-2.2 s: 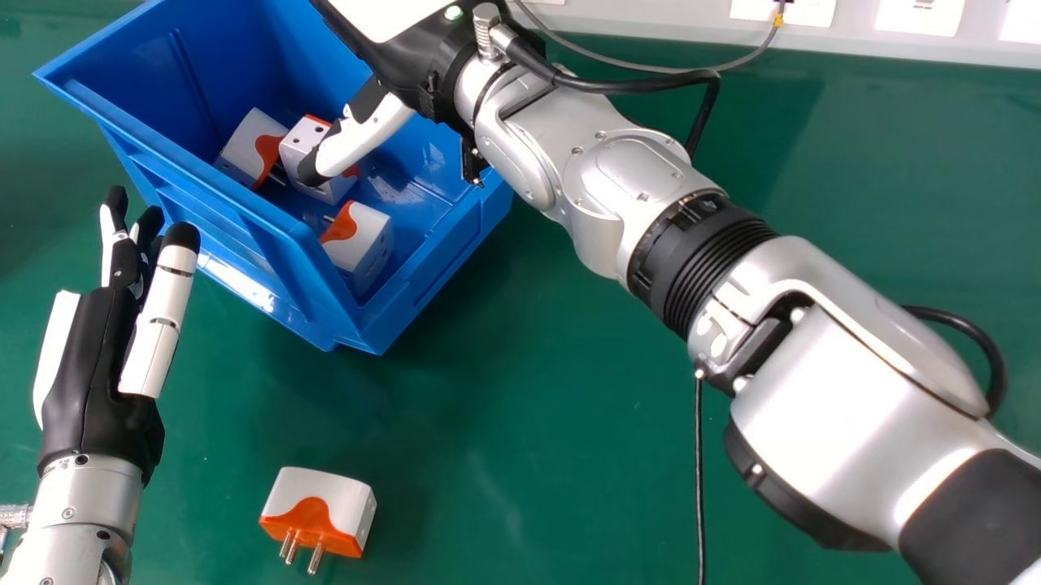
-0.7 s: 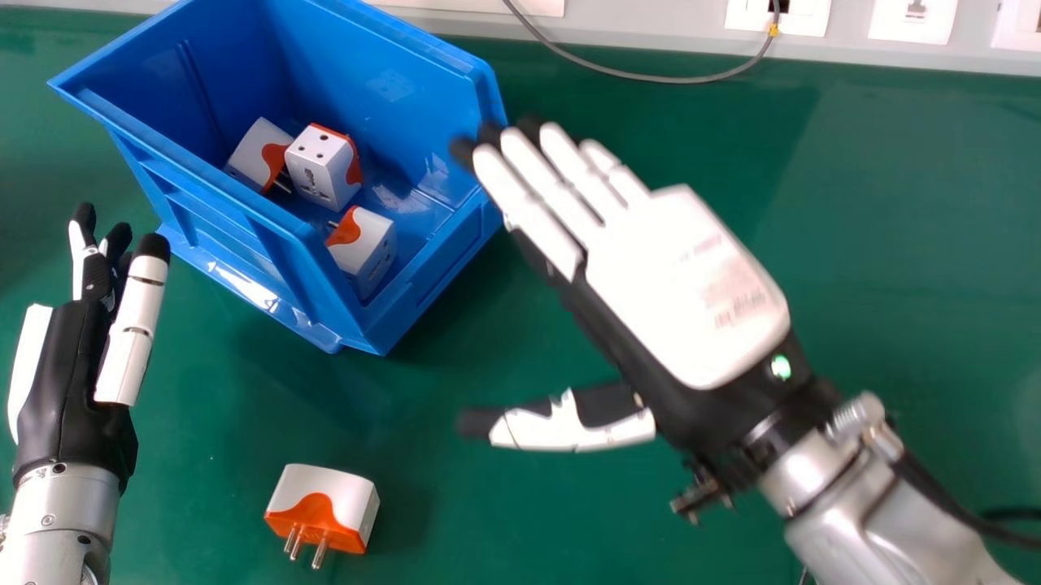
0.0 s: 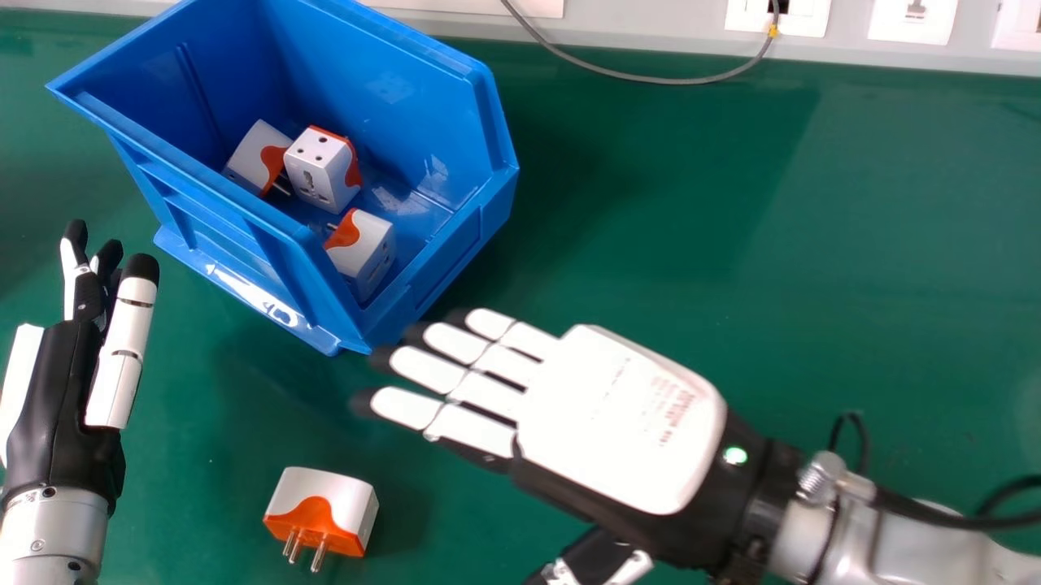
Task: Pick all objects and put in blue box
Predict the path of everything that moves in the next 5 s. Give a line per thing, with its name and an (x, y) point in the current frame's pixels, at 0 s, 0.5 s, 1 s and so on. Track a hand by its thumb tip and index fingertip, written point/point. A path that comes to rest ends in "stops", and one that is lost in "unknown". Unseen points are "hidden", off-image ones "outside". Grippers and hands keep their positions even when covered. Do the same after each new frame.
left robot hand: (143, 262)/(76, 228) (142, 261)/(75, 228) (140, 260)/(74, 228) (141, 258)/(74, 226) (146, 249)/(81, 217) (152, 243)/(86, 213) (158, 242)/(91, 211) (163, 231)/(98, 198) (171, 232)/(104, 200) (177, 229)/(109, 195) (178, 220)/(110, 186)
right robot hand: (524, 583)/(358, 403) (478, 563)/(297, 442) (433, 540)/(236, 482) (414, 522)/(229, 484) (418, 530)/(251, 485) (417, 530)/(253, 491) (415, 523)/(244, 491) (412, 522)/(239, 487) (408, 526)/(233, 496) (403, 526)/(239, 514) (383, 537)/(251, 521)

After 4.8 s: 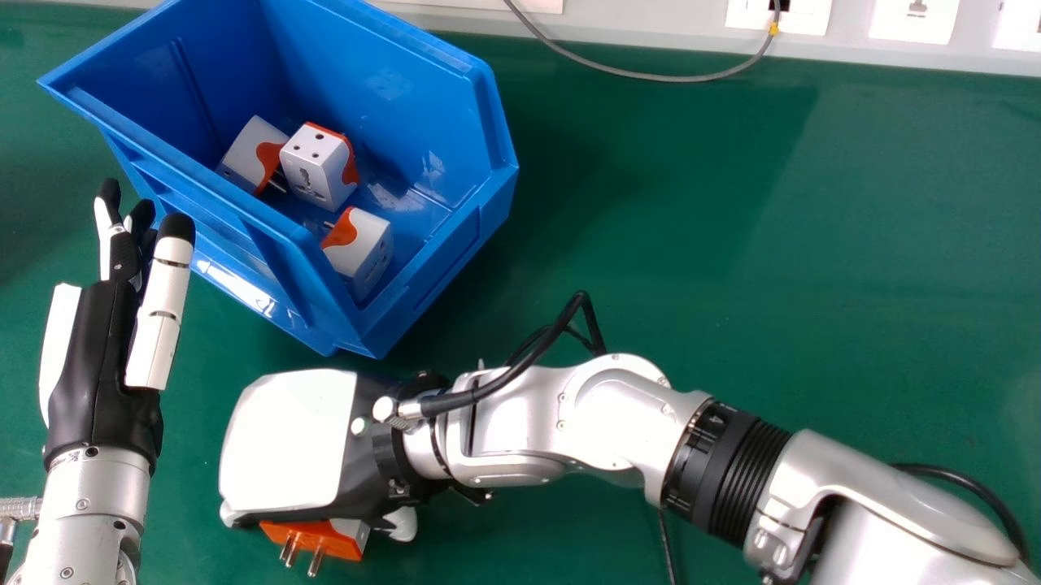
white and orange plug adapter: (319, 515) (322, 517) (340, 507) (358, 497) (389, 479) (469, 404) (496, 250) (395, 154) (331, 130) (336, 116) (365, 142)
left robot hand: (179, 221)/(111, 187) (176, 218)/(109, 185) (172, 220)/(106, 188) (169, 222)/(103, 190) (166, 225)/(100, 193) (164, 228)/(96, 198) (165, 225)/(99, 195) (168, 224)/(105, 197) (170, 231)/(106, 201) stops
right robot hand: (390, 531)/(247, 520) (372, 544)/(257, 523) (394, 544)/(273, 509) (415, 544)/(290, 494) (445, 539)/(322, 470) (502, 481)/(412, 384) (519, 323)/(446, 218) (422, 227)/(346, 122) (361, 191)/(282, 98) (364, 180)/(291, 81) (360, 183)/(300, 52)

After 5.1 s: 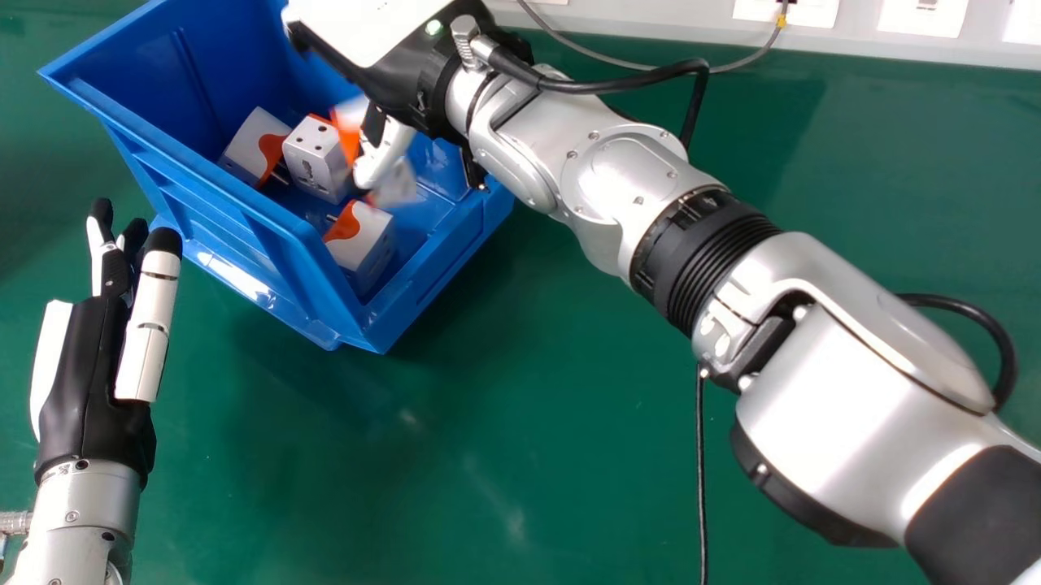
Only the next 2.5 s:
white and orange plug adapter: (371, 150) (402, 201) stops
right robot hand: (358, 184)/(301, 46) (303, 190)/(260, 0) (314, 179)/(260, 0) (329, 164)/(293, 0) (519, 182)/(541, 35) (672, 197)/(740, 63)

